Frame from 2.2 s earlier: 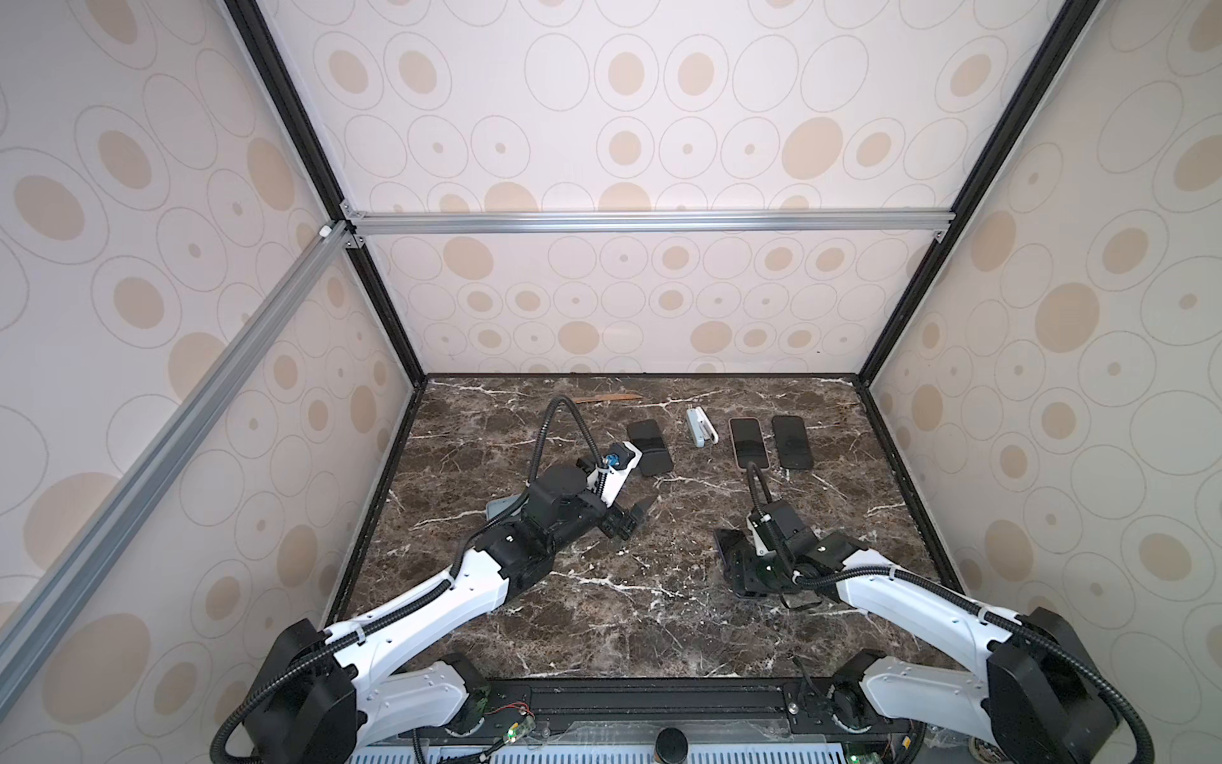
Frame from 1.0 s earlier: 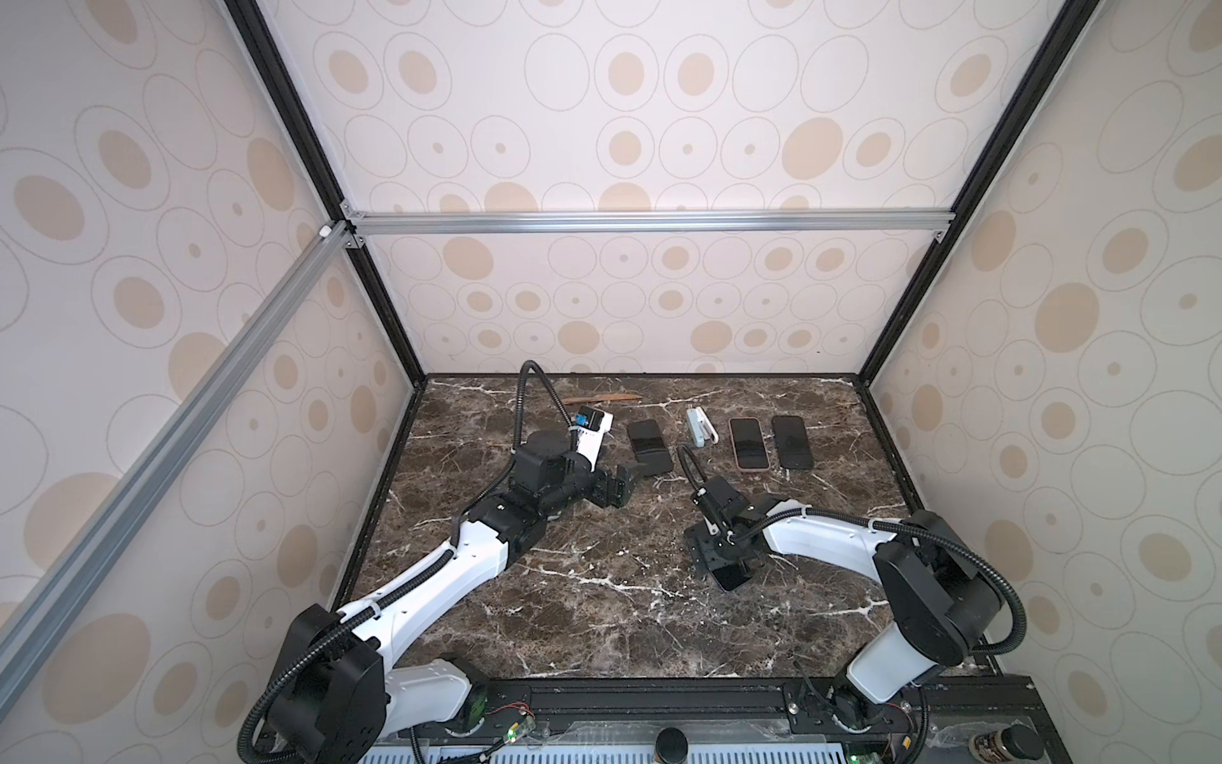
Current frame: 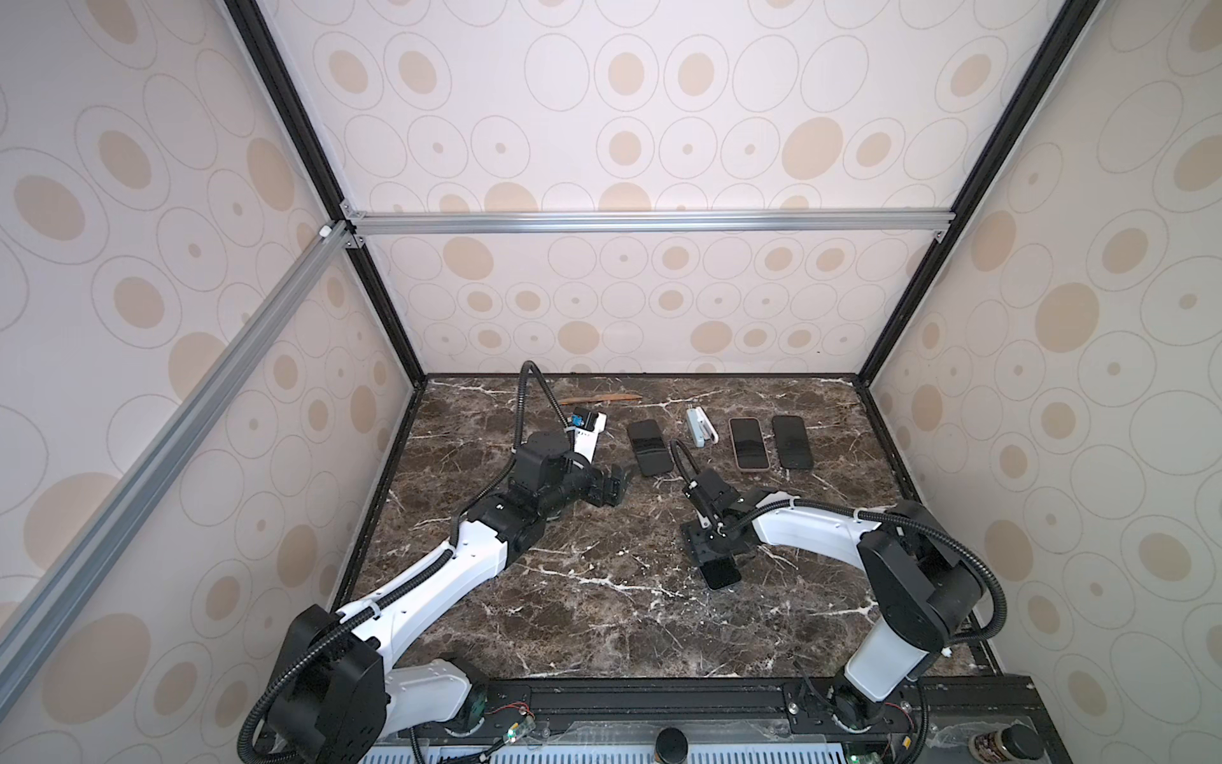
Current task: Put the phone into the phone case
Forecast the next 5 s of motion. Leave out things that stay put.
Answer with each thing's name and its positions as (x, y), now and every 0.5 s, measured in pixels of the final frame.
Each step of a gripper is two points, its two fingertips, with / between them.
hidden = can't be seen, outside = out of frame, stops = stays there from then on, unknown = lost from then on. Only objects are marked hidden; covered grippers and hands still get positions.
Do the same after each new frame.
light blue phone case: (523, 510) (523, 510) hidden (537, 510) (527, 514) (532, 518) (547, 529) (555, 532) (558, 530) stops
robot's left gripper: (598, 451)/(635, 464) (589, 447)/(627, 459) (551, 466)/(591, 470) (526, 510)/(561, 508) (519, 512)/(552, 507) (542, 528)/(574, 516) (581, 484)/(614, 476) (534, 559)/(570, 556) (538, 561)/(573, 557) (529, 546)/(562, 546) (551, 560)/(581, 559)

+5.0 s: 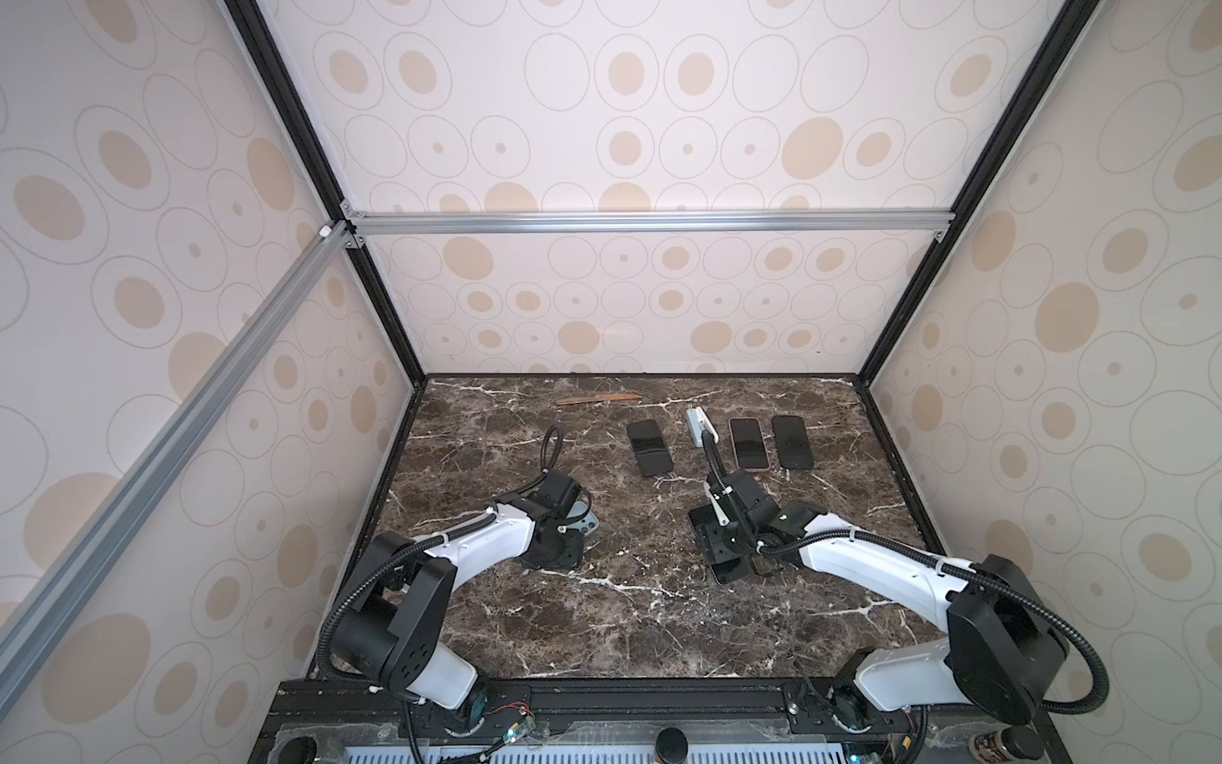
light blue phone case: (565, 533) (588, 537) (588, 538) (588, 538) (588, 539) (590, 536) (593, 535) (597, 535) (601, 537) hidden (604, 533)
robot's left gripper: (551, 560)/(581, 559) (621, 531)/(649, 525) (593, 463)/(623, 461) (564, 486)/(589, 489) (564, 490)/(590, 495) (571, 501)/(586, 505) (568, 517)/(576, 518) (589, 570)/(603, 568) (634, 569)/(649, 564) (608, 556)/(626, 553) (589, 576)/(608, 572)

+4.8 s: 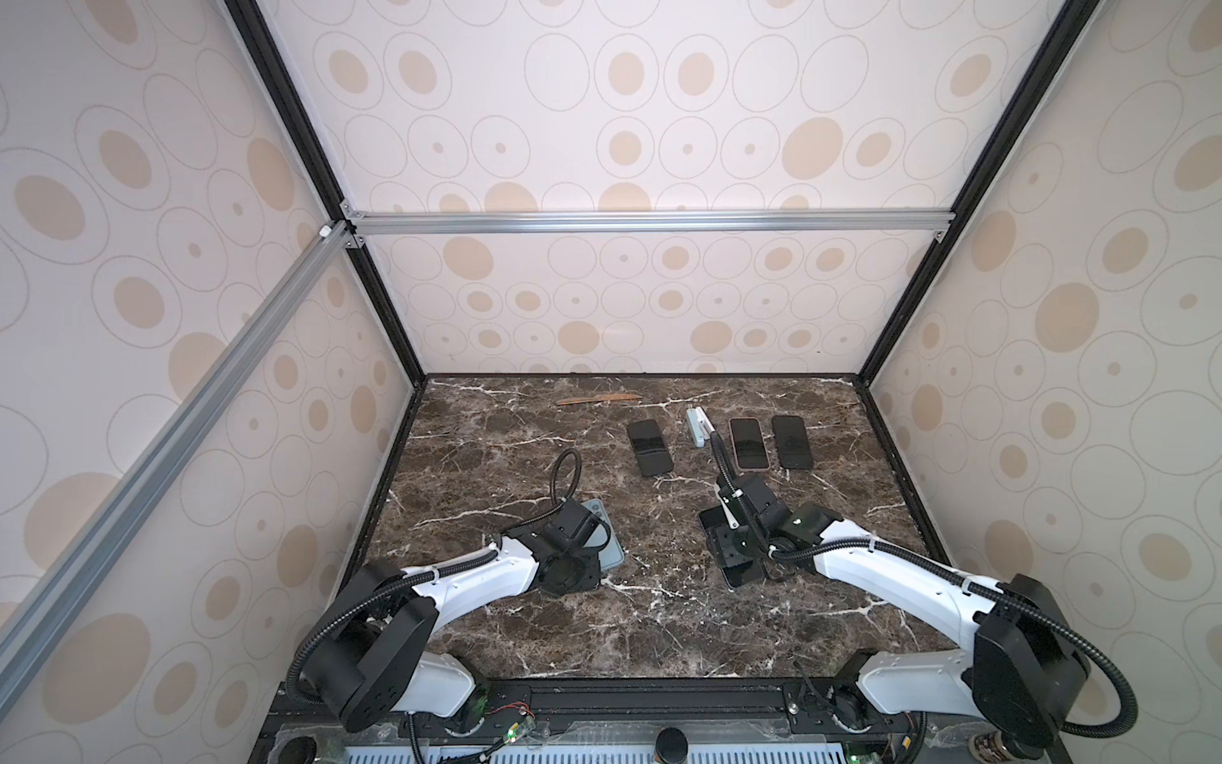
black phone: (731, 544) (731, 544) (730, 535) (698, 515) (668, 497) (664, 484) (650, 446) (647, 423) (649, 420) (645, 445) (621, 485)
light blue phone case: (600, 535) (613, 529) hidden hidden (611, 508) stops
robot's left gripper: (582, 581)/(600, 577) (609, 562)/(626, 558) (640, 521)/(656, 519) (627, 476)/(645, 476) (648, 501)/(659, 500) (652, 498)/(654, 498) (626, 443)/(627, 444) (625, 431)/(626, 431) (595, 414)/(604, 418) (538, 440)/(567, 430) (561, 499)/(585, 489)
robot's right gripper: (711, 543)/(743, 533) (711, 543)/(742, 534) (711, 536)/(742, 525) (675, 522)/(700, 501) (658, 520)/(679, 494) (652, 513)/(686, 477) (706, 420)/(726, 410) (676, 416)/(676, 412) (668, 410)/(669, 409) (645, 438)/(648, 439) (624, 477)/(626, 478)

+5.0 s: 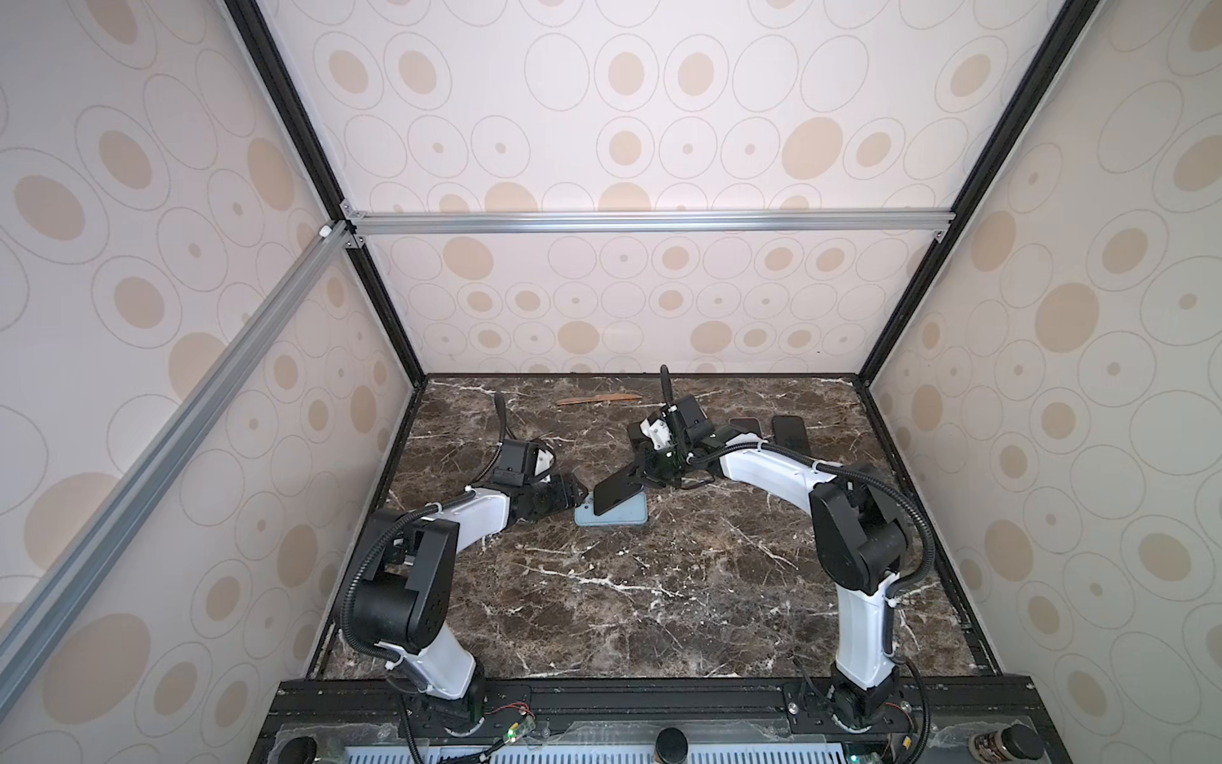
black phone: (621, 485) (613, 491) (617, 497) (621, 502) (619, 509) (621, 513) stops
robot's left gripper: (561, 499)/(585, 489) (577, 506)/(593, 497) (578, 508)/(592, 499) (584, 512)/(595, 505) (586, 512)/(598, 505) (590, 514)/(601, 506) (587, 522)/(601, 515) stops
robot's right gripper: (624, 477)/(626, 478) (619, 483)/(622, 484) (623, 490)/(626, 491) (628, 495)/(630, 496) (624, 504)/(626, 505) (630, 514)/(632, 515) (640, 514)/(655, 520) (646, 507)/(671, 512) (659, 522)/(663, 523) stops

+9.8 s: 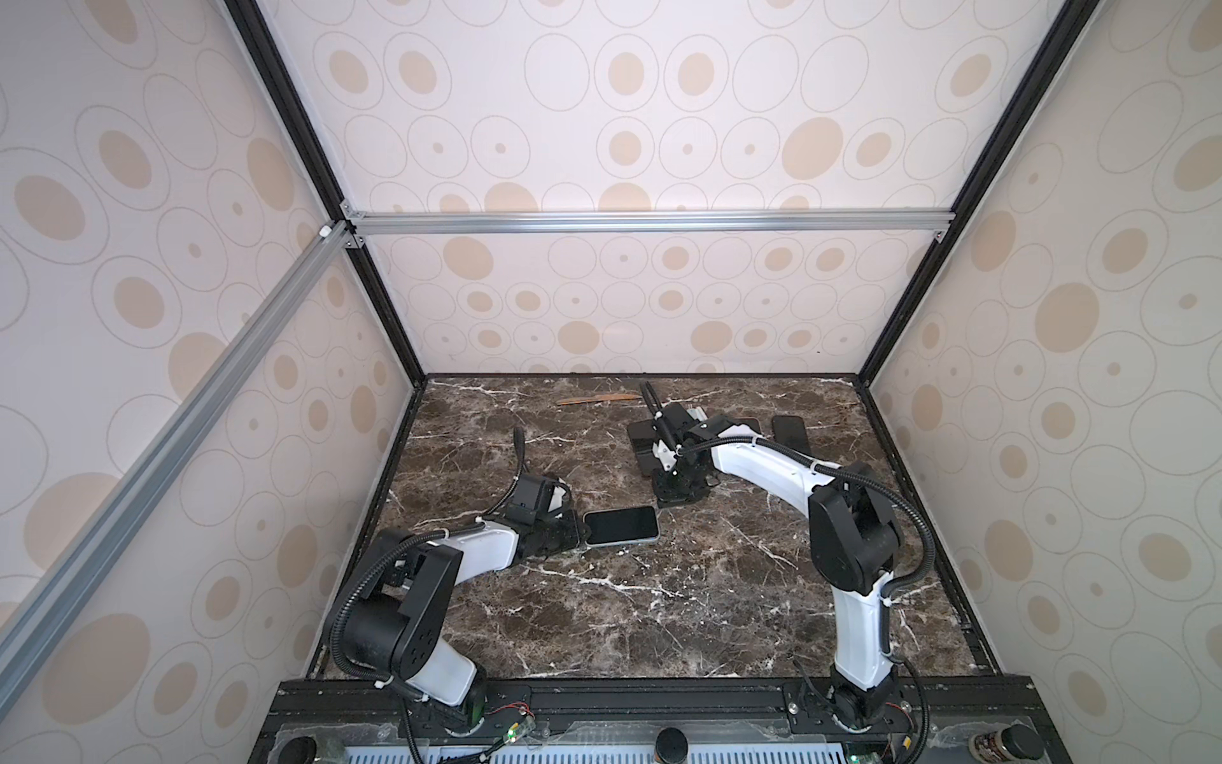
robot's right gripper: (660, 505)/(668, 504) (656, 513)/(660, 513) (656, 513)/(660, 512) (654, 503)/(659, 503) (654, 510)/(657, 510) (655, 516)/(657, 516) (655, 517)/(657, 517) (653, 519)/(655, 519) (654, 519)/(657, 519) (654, 531)/(659, 530) (654, 532)/(658, 531)

